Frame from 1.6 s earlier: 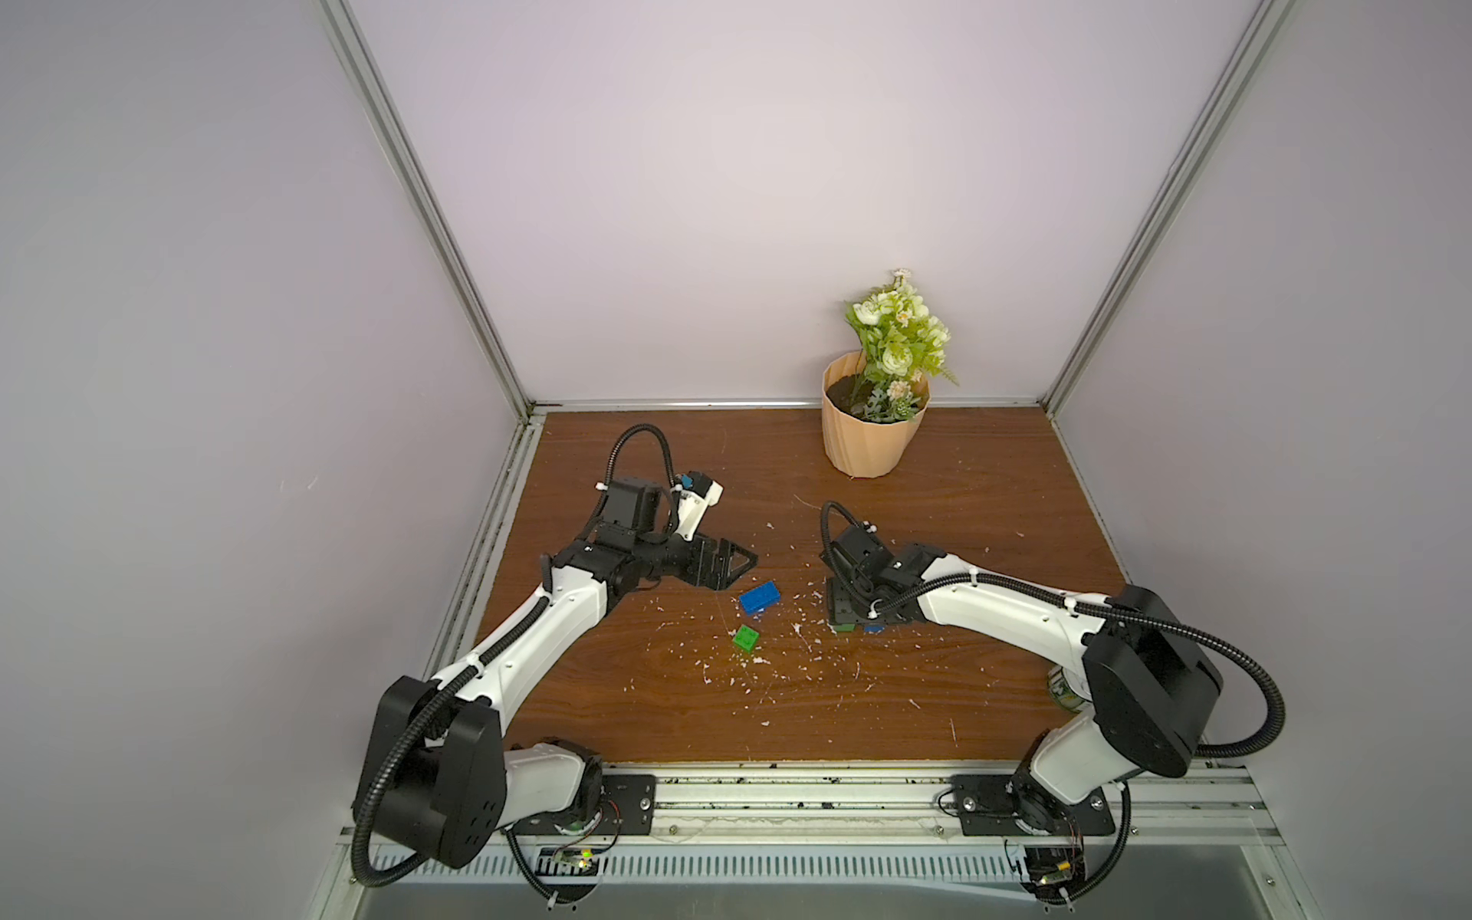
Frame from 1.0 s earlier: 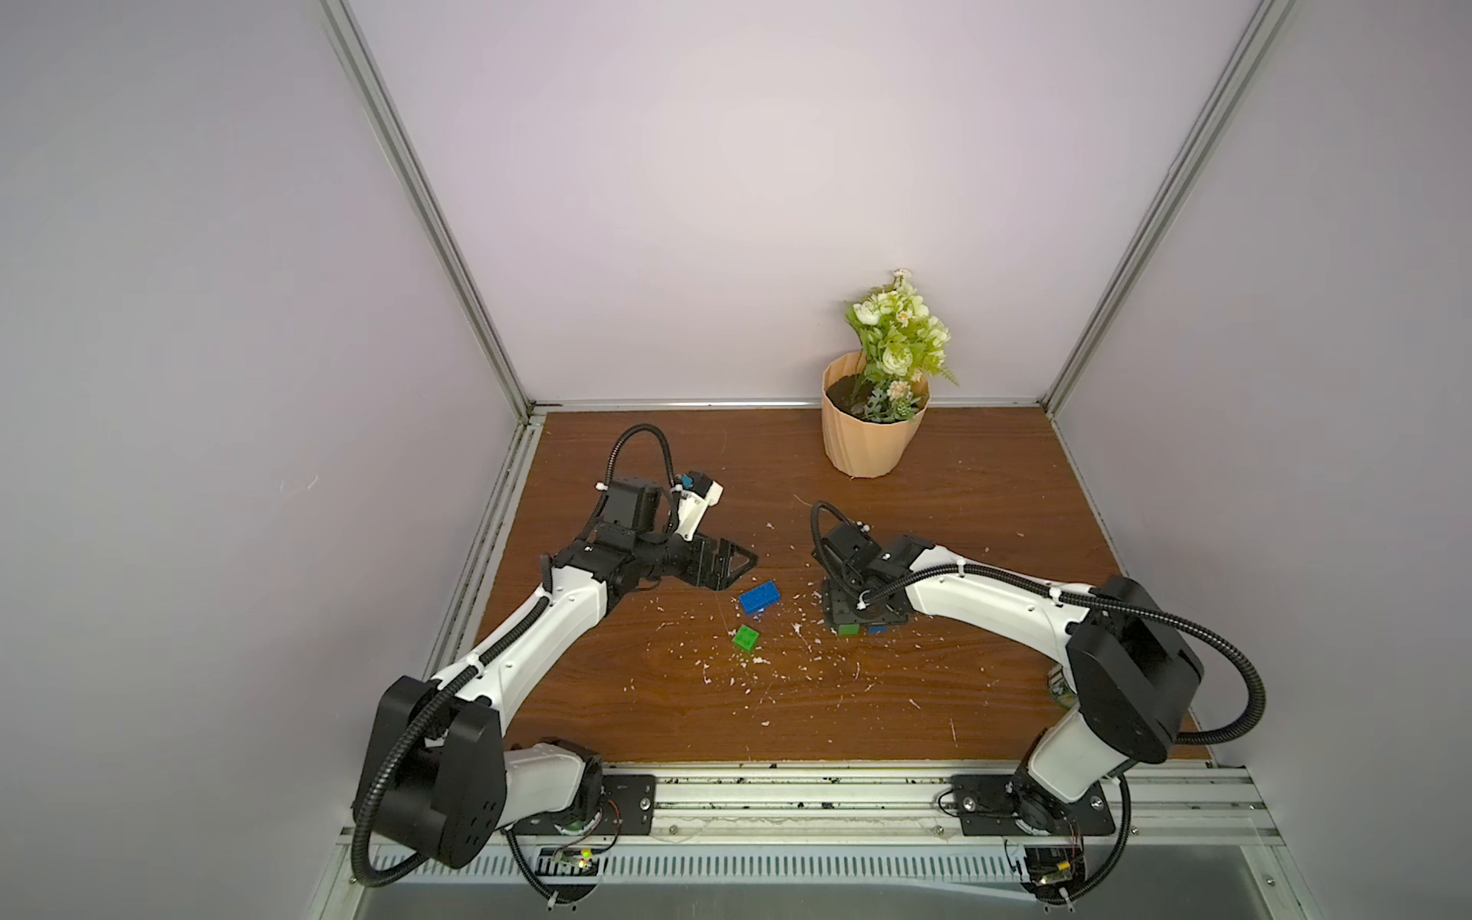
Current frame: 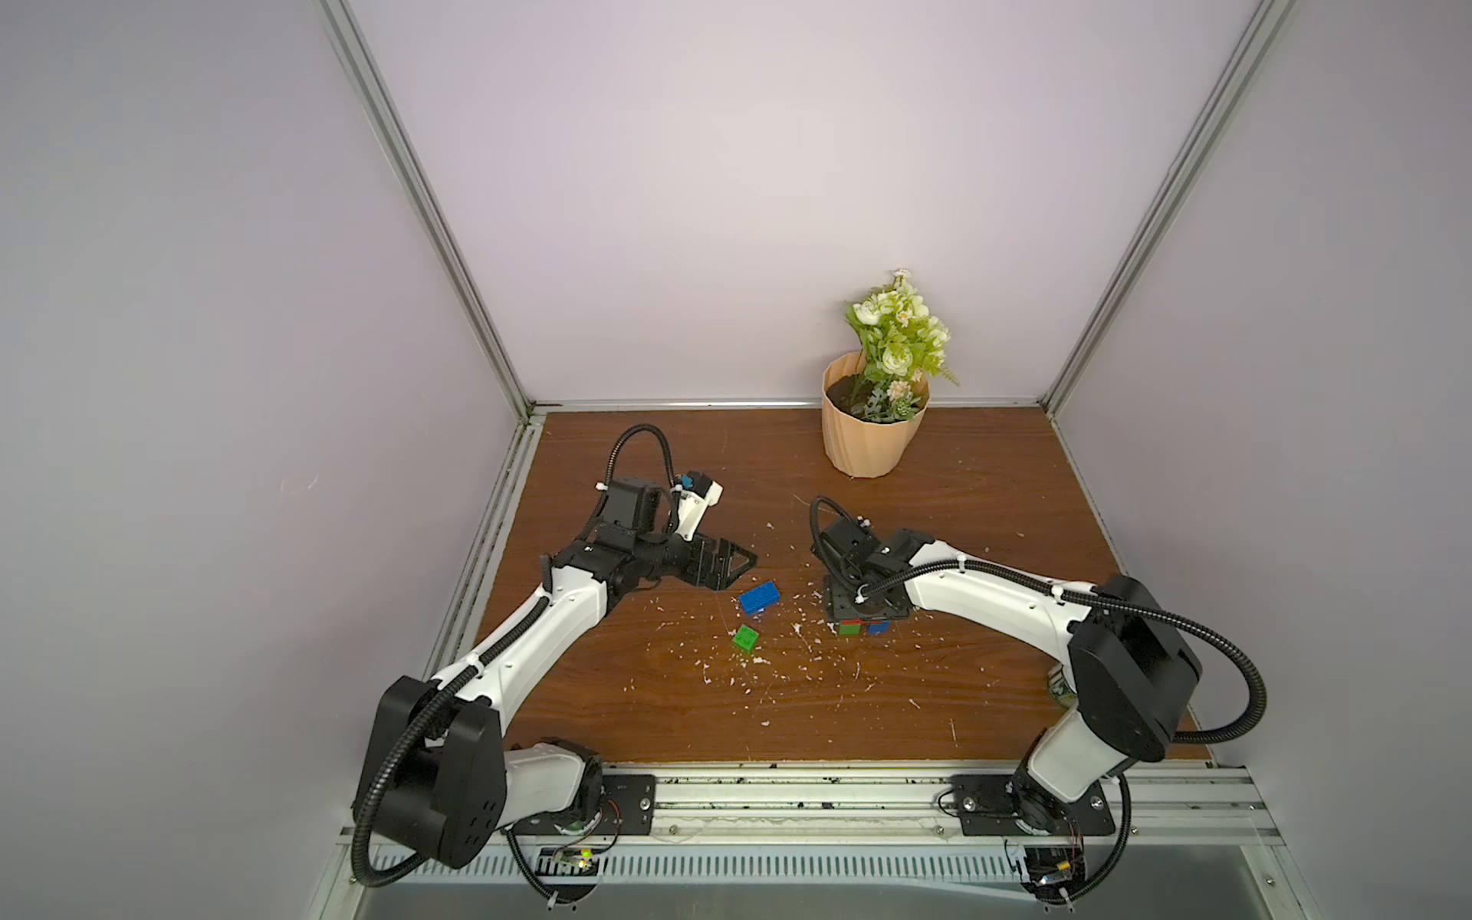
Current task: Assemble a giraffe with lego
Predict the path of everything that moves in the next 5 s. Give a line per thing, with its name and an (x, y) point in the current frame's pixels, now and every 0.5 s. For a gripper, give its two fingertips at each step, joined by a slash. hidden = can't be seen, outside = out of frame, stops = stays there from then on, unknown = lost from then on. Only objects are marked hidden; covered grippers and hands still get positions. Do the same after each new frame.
robot's right gripper: (836, 605)/(880, 603) (838, 606)/(877, 604) (842, 604)/(878, 601) (837, 607)/(873, 602) (836, 610)/(870, 602) (839, 611)/(874, 604) (839, 612)/(873, 606) (839, 610)/(874, 607) (835, 602)/(876, 601) (833, 573)/(876, 571) (860, 544)/(900, 550)

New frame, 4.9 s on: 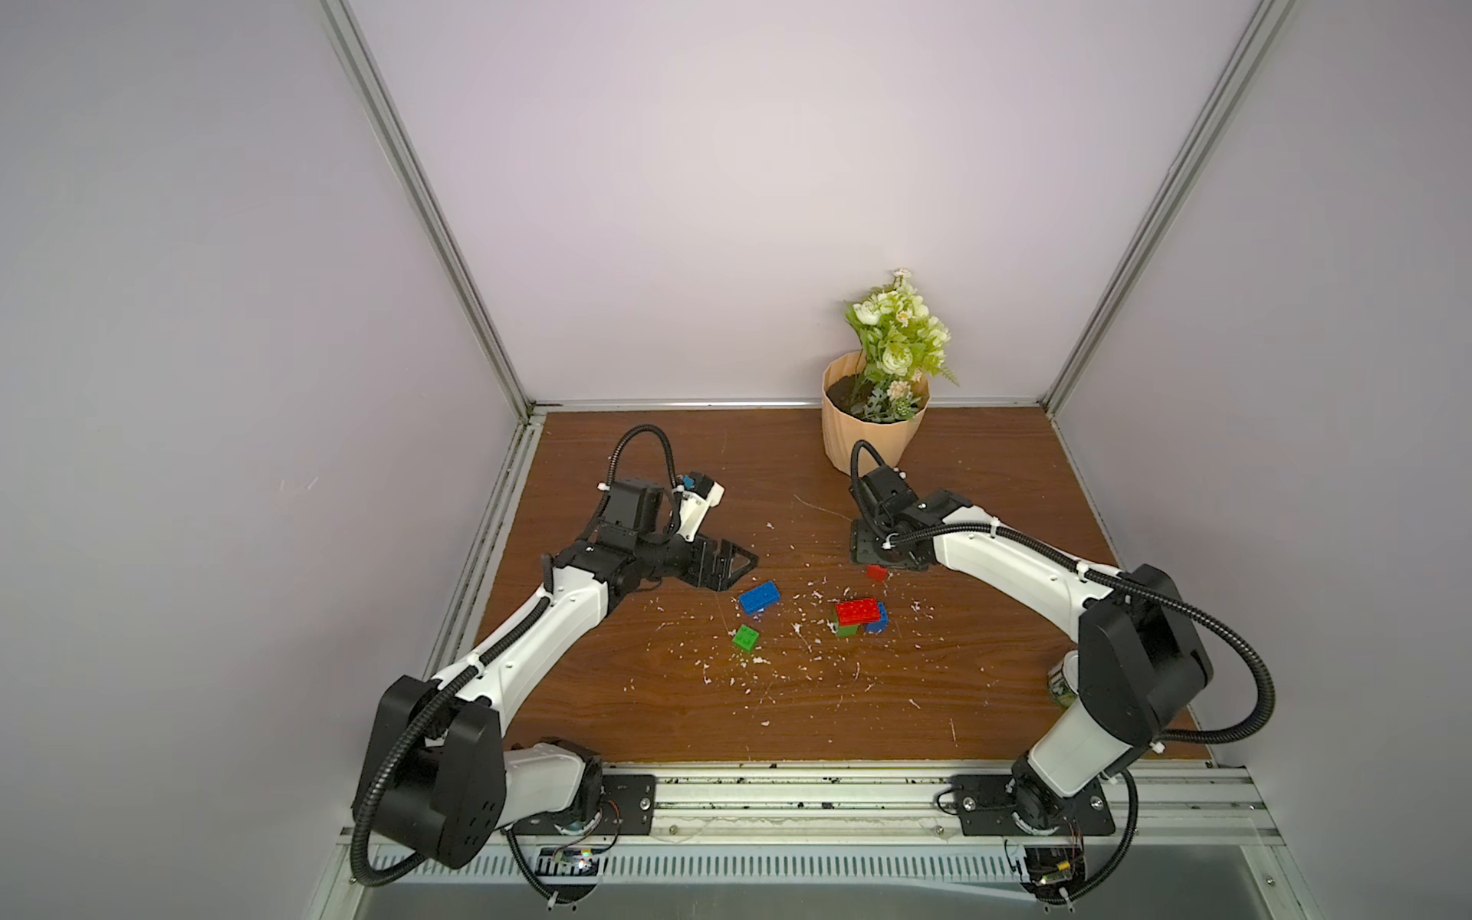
robot's right gripper: (859, 547)/(899, 552) (855, 552)/(893, 560) (862, 559)/(885, 565) (867, 558)/(896, 563) (875, 555)/(892, 558) (853, 547)/(871, 547) (838, 583)/(857, 581) (839, 599)/(857, 596) stops

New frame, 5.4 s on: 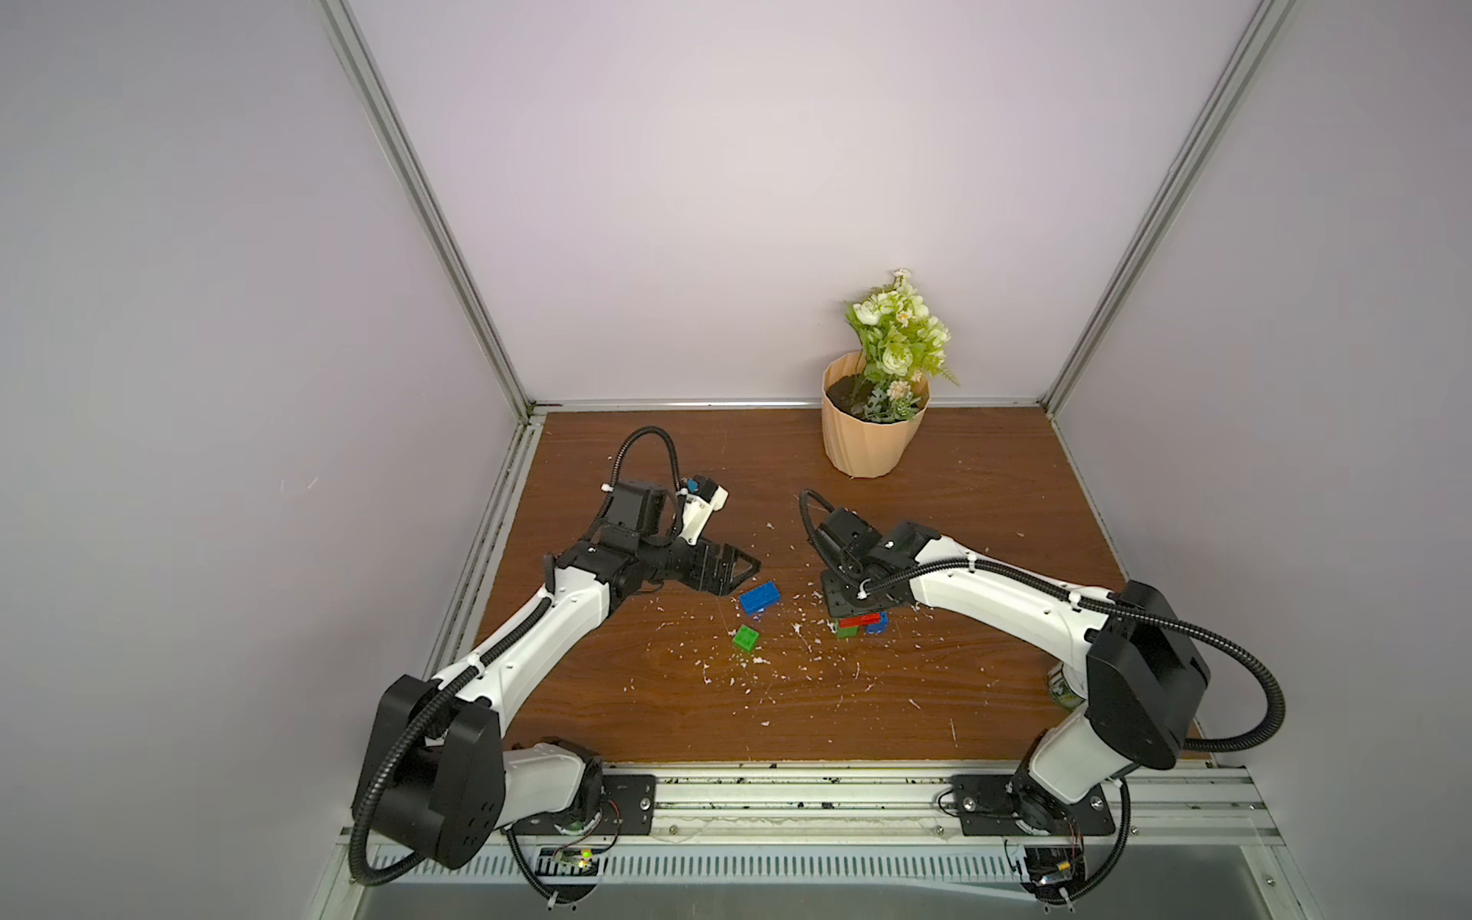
robot's left gripper: (727, 554)/(763, 569) (728, 554)/(764, 570) (728, 554)/(764, 570) (721, 553)/(759, 569) (685, 550)/(730, 555) (670, 552)/(718, 553) stops
robot's right gripper: (837, 601)/(855, 598) (837, 602)/(854, 599) (836, 597)/(858, 593) (798, 574)/(845, 561) (751, 592)/(793, 571) (742, 611)/(781, 588) (737, 603)/(774, 580) (739, 604)/(773, 582) stops

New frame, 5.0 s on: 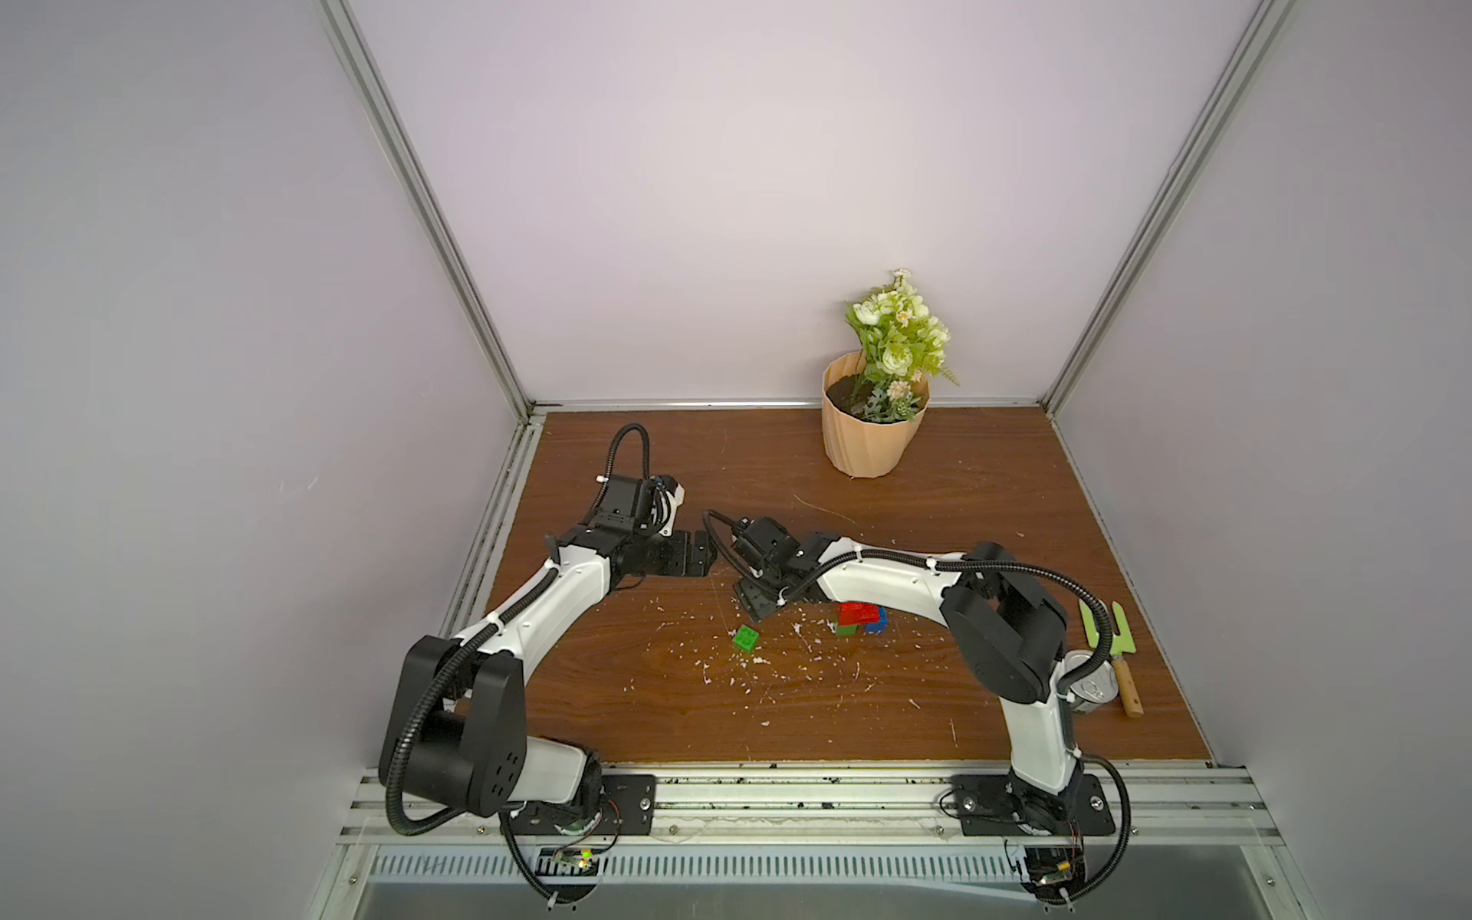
robot's left gripper: (672, 555)/(719, 556) (673, 557)/(720, 557) (674, 557)/(721, 557) (674, 557)/(721, 557) (674, 557)/(721, 557) (674, 557)/(721, 557) (678, 557)/(724, 557) (697, 535)/(739, 541) (708, 537)/(748, 546) stops
robot's right gripper: (749, 598)/(781, 579) (752, 596)/(784, 578) (755, 600)/(791, 579) (758, 602)/(793, 580) (759, 601)/(793, 579) (757, 596)/(790, 575) (761, 591)/(790, 573) (766, 566)/(800, 554) (801, 561)/(840, 556) (820, 588)/(859, 585) (819, 594)/(857, 591)

